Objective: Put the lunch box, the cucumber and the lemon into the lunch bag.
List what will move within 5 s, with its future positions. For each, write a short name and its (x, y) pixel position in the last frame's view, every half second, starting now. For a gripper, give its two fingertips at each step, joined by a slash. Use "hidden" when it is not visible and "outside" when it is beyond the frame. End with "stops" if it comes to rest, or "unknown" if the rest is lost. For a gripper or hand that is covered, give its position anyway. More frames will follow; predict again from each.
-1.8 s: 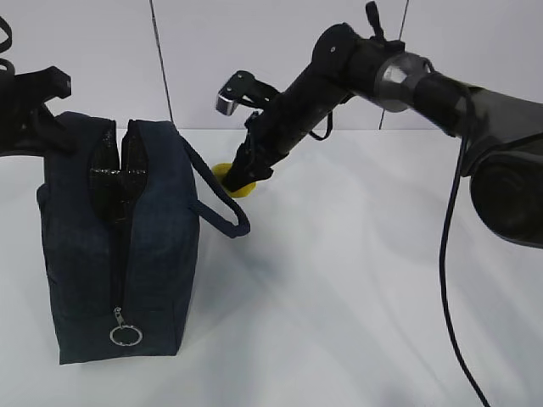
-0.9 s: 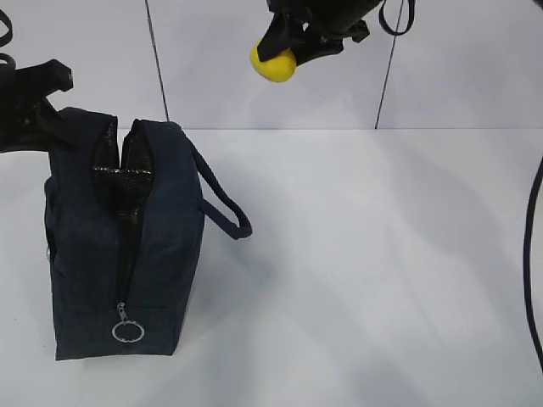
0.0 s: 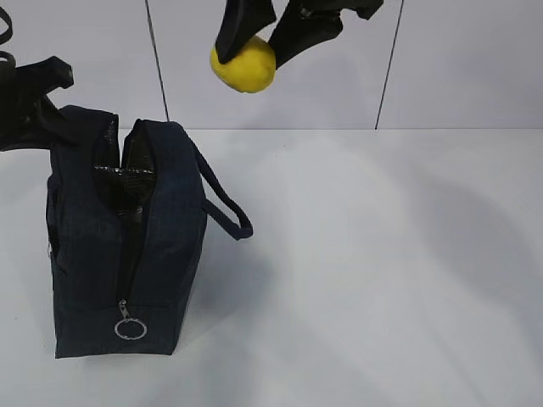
yellow lemon: (243, 64) (136, 110) (130, 135) (124, 160) (124, 169) (127, 165) hidden hidden hidden hidden hidden
navy blue lunch bag: (126, 231) (126, 229) (126, 229) (126, 229) (126, 229) (126, 229) (126, 229) (126, 229) (125, 228) (132, 223) (176, 207)
robot's left gripper: (84, 138)/(84, 137) (83, 136)/(84, 136) (83, 136)/(84, 135) (83, 136)/(84, 135) (83, 136)/(84, 135) (83, 135)/(84, 135) (84, 135)/(84, 135) (84, 135)/(84, 135) (83, 135)/(84, 135) (91, 136)/(91, 136) (138, 126)/(139, 126)
robot's right gripper: (224, 49)/(262, 57) (115, 91)/(163, 97) (111, 137)/(154, 140) (111, 165)/(152, 167) (93, 145)/(140, 148) (92, 141)/(154, 142) (157, 124)/(211, 115) (182, 93)/(226, 102) (164, 131)/(196, 141) (176, 137)/(177, 137) (202, 103)/(204, 104)

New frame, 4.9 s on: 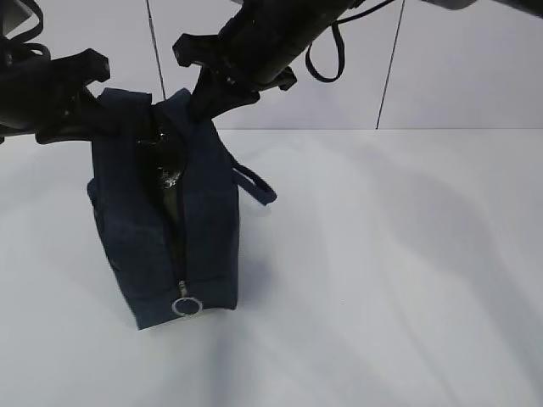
navy blue lunch bag: (168, 207) (215, 210) (265, 207) (307, 198) (314, 202) (303, 197) (298, 192) (297, 189) (299, 189) (301, 187) (302, 186)
robot's left gripper: (128, 129)/(129, 129) (185, 116)/(185, 116) (225, 131)/(226, 131) (285, 126)/(285, 126) (289, 134)/(290, 134) (282, 122)/(283, 121) (277, 125)/(278, 124) (269, 113)/(270, 113) (258, 113)/(278, 104) (253, 96)/(284, 82) (248, 119)/(280, 111)
robot's right gripper: (197, 107)/(198, 107) (243, 93)/(244, 93) (305, 109)/(307, 109) (327, 99)/(329, 99) (337, 124)/(338, 124) (324, 109)/(326, 109) (320, 101)/(322, 101) (314, 106)/(315, 107) (297, 108)/(331, 111) (322, 74)/(361, 75) (370, 86)/(413, 85)

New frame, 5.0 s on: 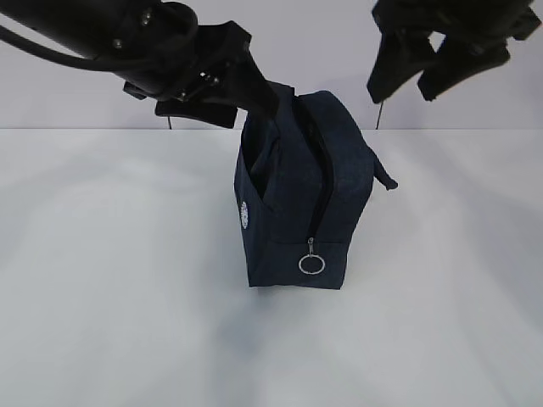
robot's left gripper: (246, 121)/(279, 114) (183, 143)/(216, 137) (98, 182)/(128, 184) (51, 189)/(81, 199) (71, 213)/(101, 222) (74, 184)/(105, 191) (72, 176)/(102, 183) stops
robot's right gripper: (376, 94)/(420, 92) (427, 151)/(470, 142) (399, 261)/(433, 240) (377, 300)/(407, 272) (371, 281)/(404, 259) (344, 304)/(370, 275) (318, 297)/(340, 267) (312, 286)/(333, 264) (296, 324)/(319, 314) (315, 357)/(339, 347) (321, 334)/(350, 322)

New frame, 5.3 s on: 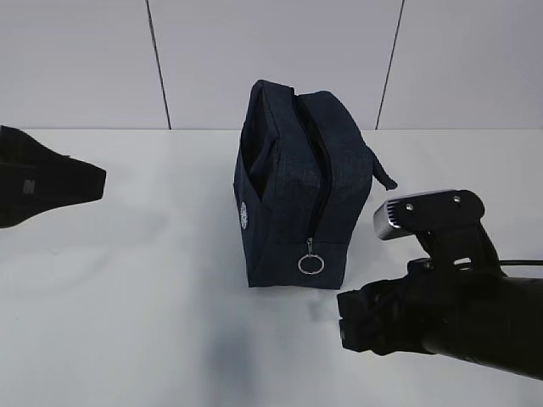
robot's left gripper: (73, 177)/(100, 183) (74, 177)/(100, 183) (74, 176)/(100, 182) (74, 159)/(100, 164) (73, 151)/(99, 155) (73, 151)/(99, 155) (73, 152)/(99, 156) (78, 155)/(104, 160) stops
robot's right gripper: (338, 306)/(369, 296) (331, 314)/(367, 305) (311, 289)/(344, 269) (309, 285)/(341, 264) (300, 284)/(335, 260) (292, 282)/(327, 260) (290, 281)/(325, 260) (281, 289)/(312, 268) (275, 292)/(307, 271) (278, 279)/(311, 260) (282, 272)/(308, 257)

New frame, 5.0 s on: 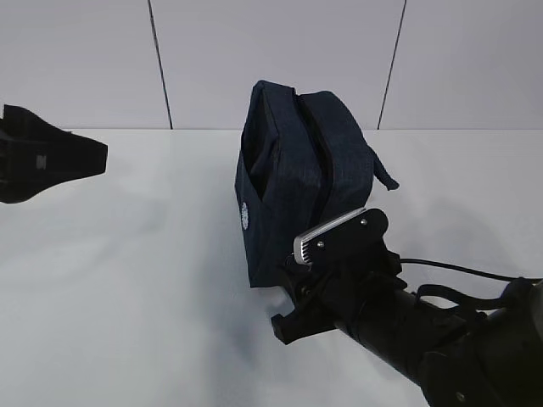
robot's right gripper: (282, 272)/(308, 258) (276, 276)/(301, 261) (270, 279)/(295, 264) (274, 269)/(304, 254) (269, 266)/(299, 254) (279, 261)/(310, 251) (289, 256)/(320, 249) (297, 254)/(316, 250) (291, 256)/(306, 252) (286, 260)/(287, 259) (284, 266)/(286, 265)

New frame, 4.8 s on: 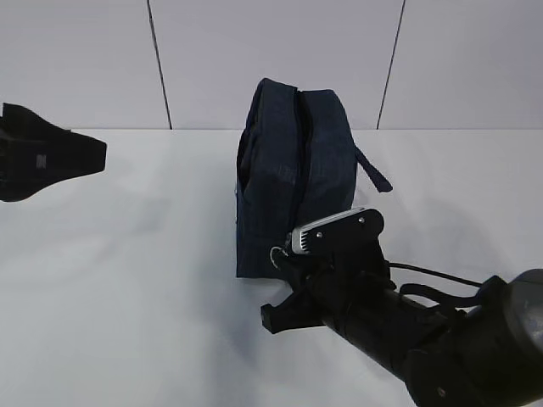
robot's right gripper: (286, 263)/(287, 263) (283, 266)/(285, 266) (285, 265)/(286, 264) (285, 263)/(286, 263) (287, 262)/(288, 261) (285, 263)/(290, 260) (284, 264)/(294, 260) (288, 259)/(301, 254) (287, 263)/(311, 255) (291, 262)/(315, 254) (283, 249)/(309, 241)

